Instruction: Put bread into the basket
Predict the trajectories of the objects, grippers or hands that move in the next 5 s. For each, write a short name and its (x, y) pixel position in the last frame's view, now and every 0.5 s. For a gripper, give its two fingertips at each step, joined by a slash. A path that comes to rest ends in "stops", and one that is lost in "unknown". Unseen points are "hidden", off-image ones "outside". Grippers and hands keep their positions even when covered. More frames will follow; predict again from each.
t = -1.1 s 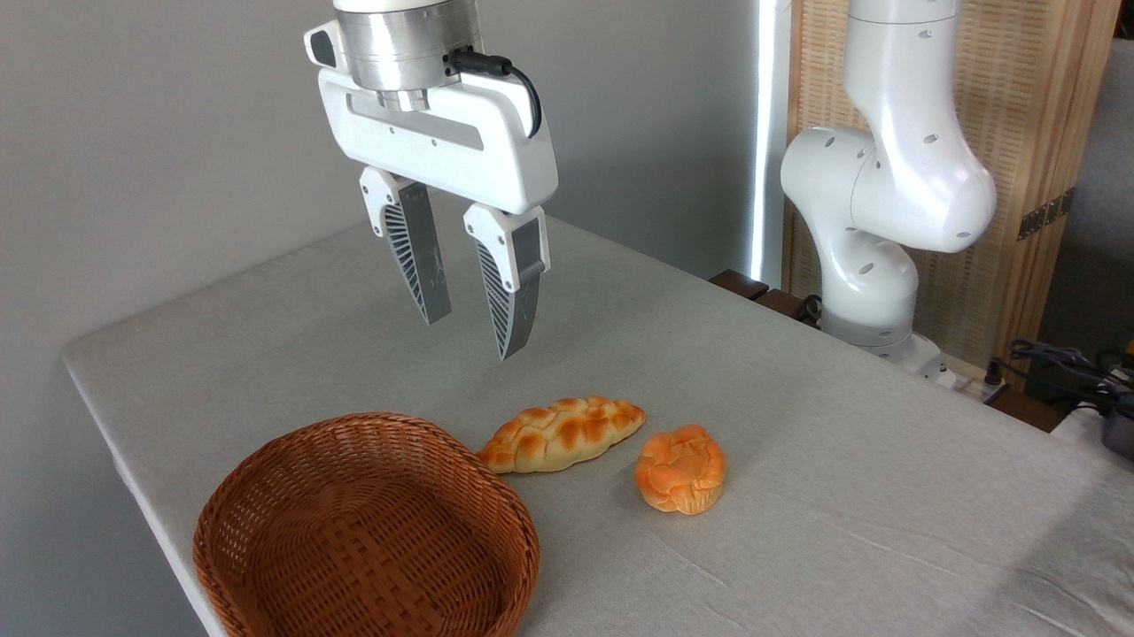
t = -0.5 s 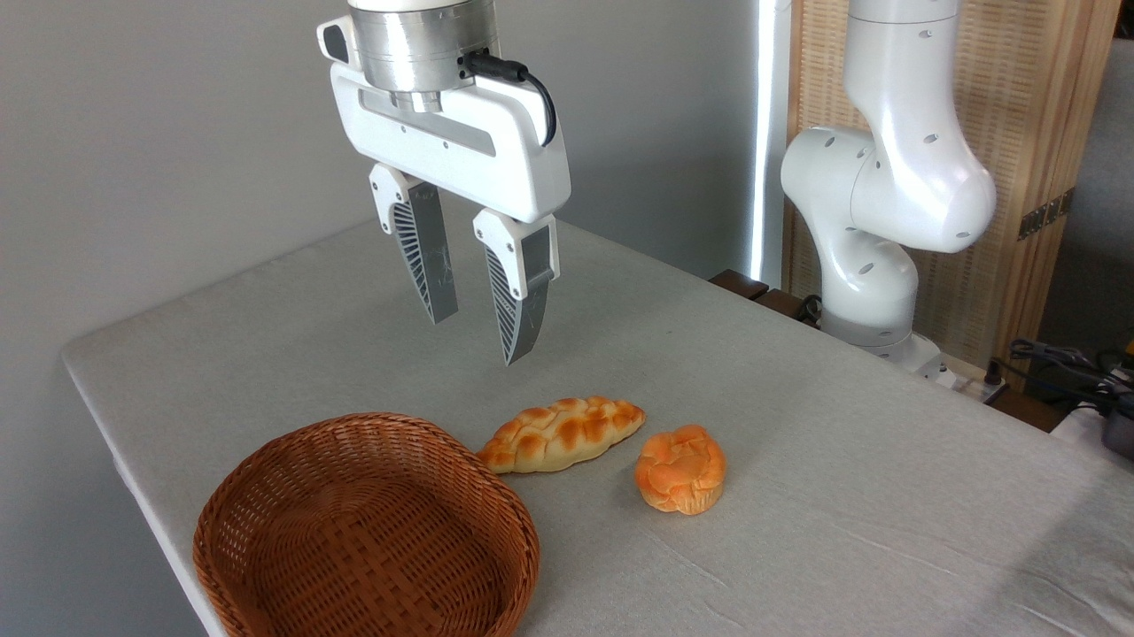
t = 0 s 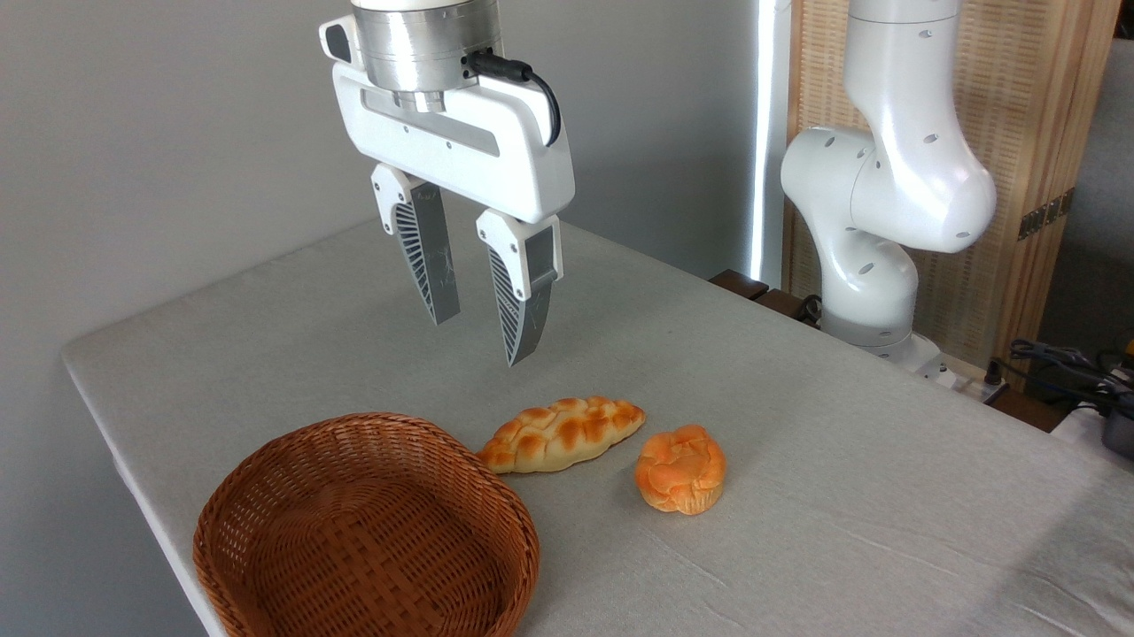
long braided bread loaf: (560, 435) (560, 435) (560, 435) (560, 435) (560, 435) (560, 435) (561, 437) (569, 430) (480, 368) (374, 441) (324, 460)
robot gripper: (445, 320)/(519, 363) (443, 320)/(517, 361) (448, 366)/(510, 410) (524, 380)/(575, 427) (541, 392)/(587, 440) (546, 407)/(587, 456) (552, 418)/(582, 453) (565, 416)/(585, 434) (475, 349)/(501, 366) (372, 419)/(400, 437) (330, 437)/(354, 458)

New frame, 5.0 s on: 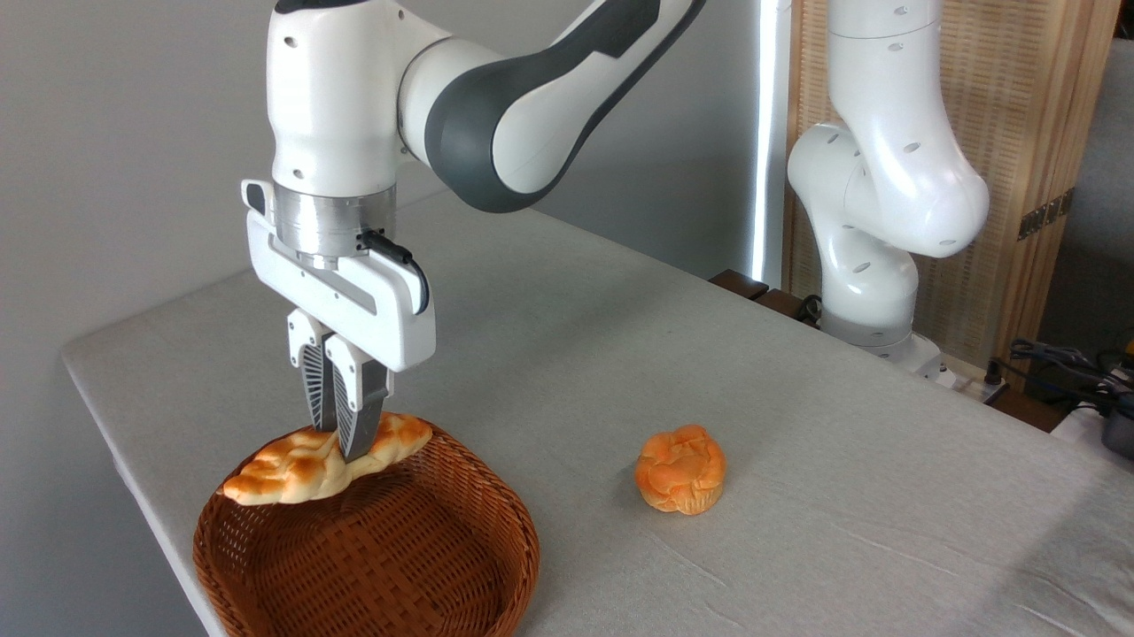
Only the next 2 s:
long braided bread loaf: (324, 460) (314, 485) (330, 518) (351, 552) (351, 552)
robot gripper: (330, 437)/(354, 458) (310, 457)/(347, 487) (305, 458)/(354, 497) (289, 421)/(356, 465) (418, 310)/(484, 347)

